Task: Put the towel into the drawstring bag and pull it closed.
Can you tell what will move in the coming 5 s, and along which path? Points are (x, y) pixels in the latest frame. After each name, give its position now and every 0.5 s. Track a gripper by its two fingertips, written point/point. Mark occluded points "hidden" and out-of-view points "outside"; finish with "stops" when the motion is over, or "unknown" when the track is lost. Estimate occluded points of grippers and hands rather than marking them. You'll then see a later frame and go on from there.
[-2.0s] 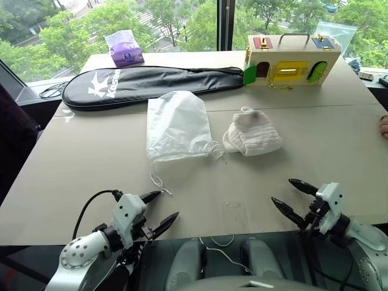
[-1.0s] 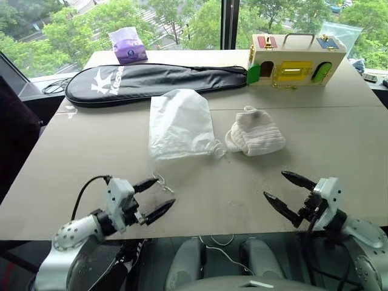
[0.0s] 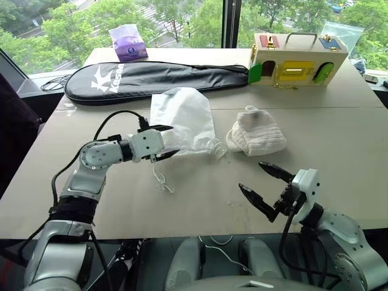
white drawstring bag: (181, 127) (181, 117) (178, 108) (178, 105) (181, 103) (192, 100) (203, 98) (196, 92) (189, 105) (186, 91) (186, 100)
off-white towel: (254, 133) (254, 133) (249, 132) (236, 122) (234, 117) (228, 120) (223, 124) (219, 116) (224, 113) (219, 122) (220, 128)
left gripper: (173, 127)/(180, 150) (170, 115)/(173, 124) (164, 101)/(164, 102) (163, 100)/(163, 101) (166, 95)/(167, 97) (183, 95)/(184, 97) (200, 95)/(202, 97) (206, 101)/(208, 104) (207, 115)/(209, 118) (212, 117)/(213, 119) (213, 123)/(214, 125)
right gripper: (259, 162)/(239, 184) (266, 145)/(252, 168) (261, 125)/(253, 151) (243, 116)/(239, 132) (239, 119)/(236, 123) (233, 126)/(231, 129) (227, 132)/(225, 134) (221, 124)/(219, 126) (224, 126)/(220, 131) (222, 130)/(220, 134) (225, 135)/(220, 141)

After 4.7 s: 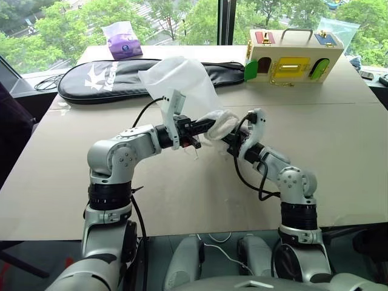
white drawstring bag: (184, 94) (186, 103) (189, 113) (186, 116) (178, 111) (184, 100) (197, 99) (217, 85) (214, 97) (211, 108) (208, 113)
off-white towel: (218, 125) (221, 130) (223, 136) (222, 138) (217, 137) (208, 137) (222, 128) (240, 120) (233, 123) (225, 127) (220, 126)
left gripper: (215, 120)/(215, 122) (213, 125)/(214, 127) (211, 129)/(212, 131) (211, 134)/(212, 136) (216, 137)/(216, 138) (224, 136)/(224, 139) (224, 134)/(225, 136) (225, 122)/(226, 126) (227, 121)/(228, 123) (229, 119)/(230, 121) (231, 119)/(231, 121)
right gripper: (222, 134)/(220, 137) (226, 136)/(219, 144) (230, 138)/(219, 151) (229, 139)/(219, 151) (221, 142)/(218, 147) (212, 140)/(210, 144) (228, 131)/(219, 140) (242, 127)/(224, 142) (239, 129)/(227, 140) (236, 131)/(230, 138) (235, 126)/(230, 134)

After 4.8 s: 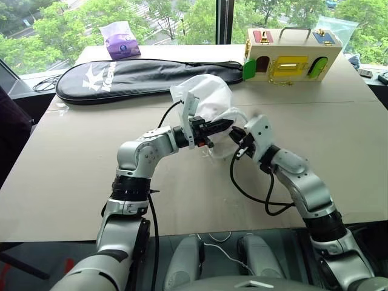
white drawstring bag: (209, 112) (207, 115) (204, 118) (203, 119) (205, 119) (207, 119) (206, 119) (207, 118) (215, 108) (215, 110) (216, 112)
left gripper: (233, 121)/(233, 122) (228, 118)/(229, 119) (223, 115)/(224, 116) (218, 115)/(219, 117) (207, 127)/(212, 132) (196, 140)/(204, 147) (206, 144)/(218, 155) (211, 142)/(212, 144) (152, 114)/(155, 116) (129, 111)/(131, 112) (117, 108)/(119, 109)
right gripper: (233, 127)/(229, 133) (239, 124)/(231, 134) (245, 122)/(234, 134) (250, 118)/(238, 133) (258, 118)/(250, 128) (266, 118)/(262, 124) (271, 118)/(268, 121) (272, 119)/(269, 121) (304, 118)/(301, 120) (324, 123)/(321, 124) (342, 124)/(339, 125)

